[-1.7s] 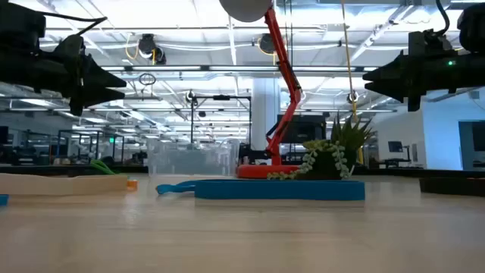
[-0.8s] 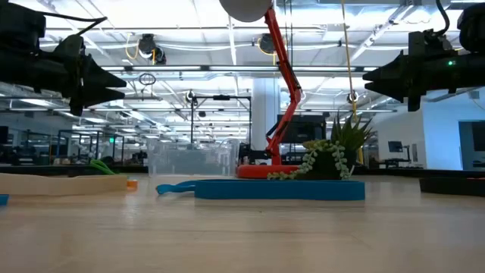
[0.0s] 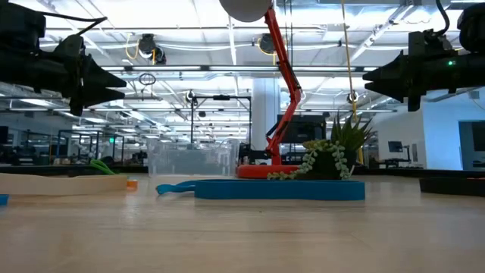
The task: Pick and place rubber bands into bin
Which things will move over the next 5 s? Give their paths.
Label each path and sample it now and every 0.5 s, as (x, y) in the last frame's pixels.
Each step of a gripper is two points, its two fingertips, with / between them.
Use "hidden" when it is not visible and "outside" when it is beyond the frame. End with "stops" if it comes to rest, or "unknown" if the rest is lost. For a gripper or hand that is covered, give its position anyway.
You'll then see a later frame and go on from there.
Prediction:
robot's left gripper: (125, 96)/(127, 85) (125, 96)/(127, 85) (125, 96)/(127, 85) (125, 96)/(127, 85) (125, 96)/(127, 85) (125, 96)/(127, 85) (125, 96)/(127, 85) (125, 96)/(127, 85) (125, 96)/(127, 85) (125, 96)/(127, 85) (127, 86)/(127, 73)

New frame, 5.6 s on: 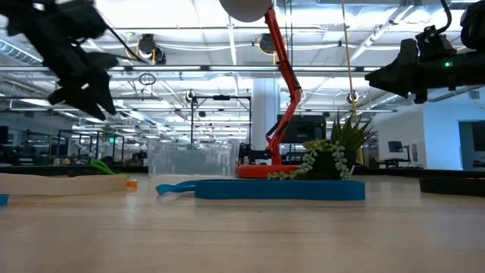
black rubber band: (94, 173) (94, 173) (94, 173) (94, 173) (94, 173) (98, 167) (104, 156) (114, 125) (148, 80) (184, 82) (200, 131)
green rubber band: (105, 168) (105, 168) (105, 168) (105, 168) (105, 168) (107, 168) (111, 167) (116, 171) (120, 176) stops
robot's left gripper: (105, 121)/(115, 116) (94, 148)/(104, 149) (87, 157)/(99, 159) (86, 169)/(98, 172) (83, 176)/(94, 179) (93, 179)/(94, 179) (102, 164)/(102, 164) (118, 106)/(118, 106) (148, 56)/(148, 55) (193, 55)/(193, 55) (208, 115)/(209, 115)

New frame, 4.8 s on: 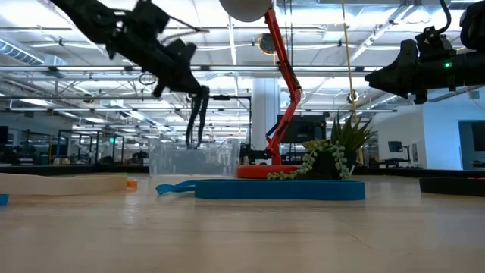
black rubber band: (198, 118) (203, 150) (202, 161) (203, 160) (204, 160) (204, 162) (200, 170) stops
robot's left gripper: (204, 93)/(205, 93) (210, 135)/(210, 134) (207, 152)/(208, 152) (207, 152)/(209, 151) (208, 150)/(211, 149) (209, 122)/(216, 118) (193, 78)/(198, 70) (146, 112)/(157, 107) (122, 126)/(135, 124) (114, 148)/(127, 148) (112, 158)/(124, 159)

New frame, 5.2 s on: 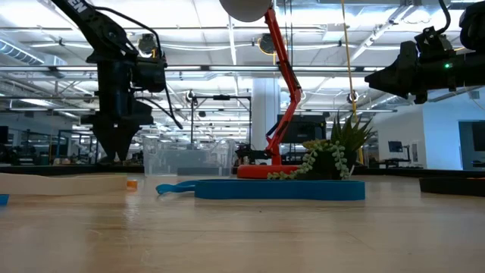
robot's left gripper: (113, 158)/(123, 159) (120, 156)/(123, 159) (124, 155)/(124, 159) (124, 156)/(124, 159) (122, 171)/(122, 176) (121, 173)/(120, 178) (121, 177)/(121, 177) (128, 164)/(128, 164) (136, 135)/(137, 135) (134, 133)/(136, 134) (131, 133)/(137, 135)

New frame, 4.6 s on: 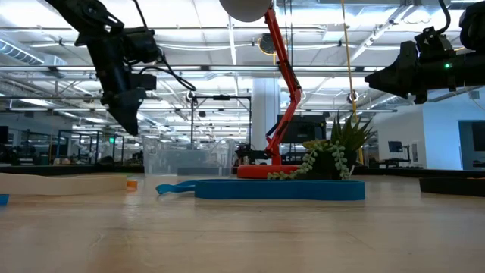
green rubber band: (121, 176) (121, 176) (121, 176) (121, 176) (121, 176) (121, 176) (121, 176) (121, 176) (124, 169) (144, 150) (163, 131)
robot's left gripper: (133, 134)/(136, 135) (129, 134)/(137, 135) (122, 144)/(126, 145) (125, 162)/(125, 164) (129, 161)/(129, 164) (120, 175)/(121, 178) (117, 177)/(123, 179) (121, 178)/(121, 178) (125, 164)/(125, 164) (140, 115)/(140, 115) (177, 67)/(177, 67)

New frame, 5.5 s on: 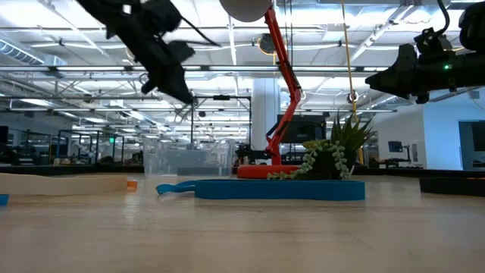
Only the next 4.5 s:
green rubber band: (183, 112) (186, 130) (190, 149) (192, 166) (194, 172) stops
robot's left gripper: (191, 103)/(191, 103) (193, 149)/(193, 149) (195, 156)/(196, 156) (195, 155)/(200, 155) (202, 114)/(206, 112) (183, 96)/(181, 93) (181, 85)/(173, 82) (162, 125)/(150, 126) (147, 159)/(133, 162) (139, 182)/(122, 187)

